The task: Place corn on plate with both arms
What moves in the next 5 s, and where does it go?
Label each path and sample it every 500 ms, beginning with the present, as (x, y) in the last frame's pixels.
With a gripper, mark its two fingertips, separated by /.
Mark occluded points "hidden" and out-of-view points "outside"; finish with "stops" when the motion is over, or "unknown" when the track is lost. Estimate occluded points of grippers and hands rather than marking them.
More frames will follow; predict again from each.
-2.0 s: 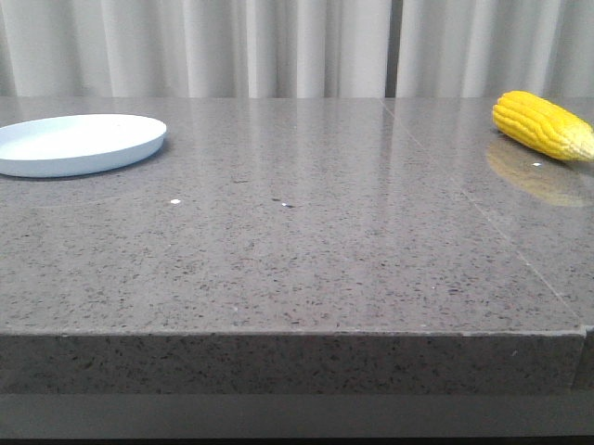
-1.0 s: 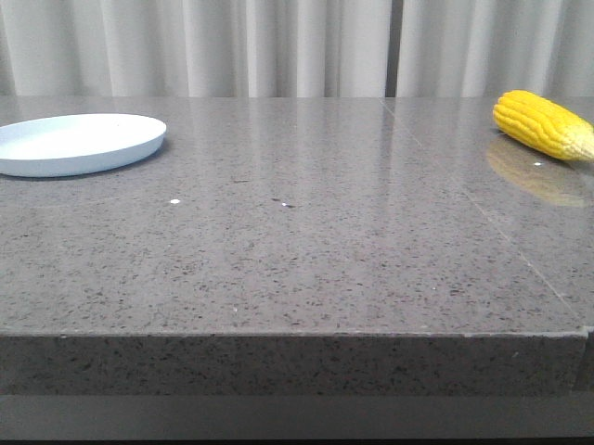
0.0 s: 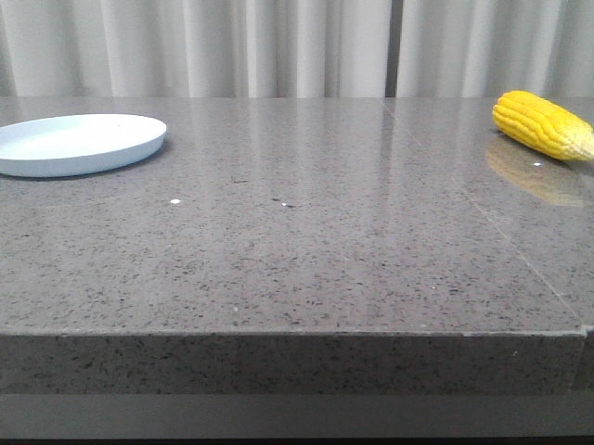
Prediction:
light blue plate: (74, 145) (74, 145) (74, 145) (74, 145) (74, 145) (74, 145) (76, 145) (112, 110) (175, 112) (241, 149) (279, 171)
left gripper: outside outside outside outside outside (18, 140)/(0, 146) (6, 137)/(0, 146) (34, 92)/(24, 98) (100, 87)/(79, 91) (173, 121)/(143, 126) (213, 133)/(174, 139)

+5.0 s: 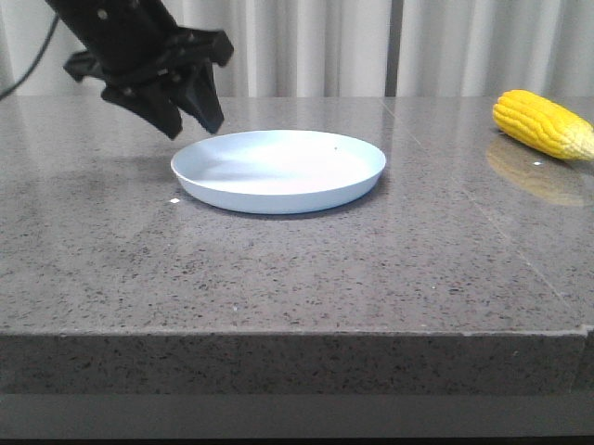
yellow corn cob: (544, 126) (544, 126) (544, 126) (544, 126) (544, 126) (544, 126) (546, 125) (546, 113) hidden hidden (315, 55)
right gripper: outside outside outside outside outside (542, 69)/(592, 63) (512, 132)/(581, 124) (523, 131)/(573, 120) outside outside (292, 78)/(338, 67)

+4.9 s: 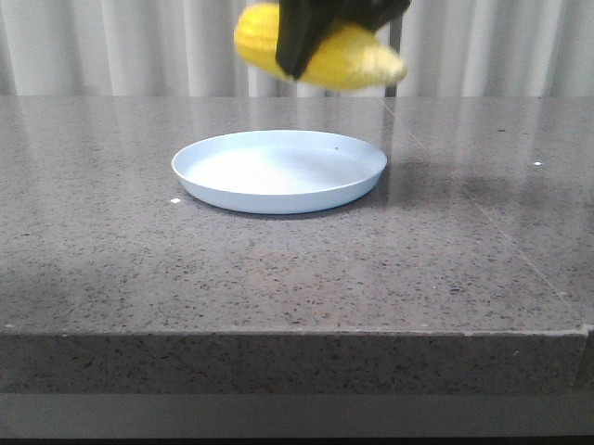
yellow corn cob: (316, 48) (311, 86) (306, 124) (303, 146) stops

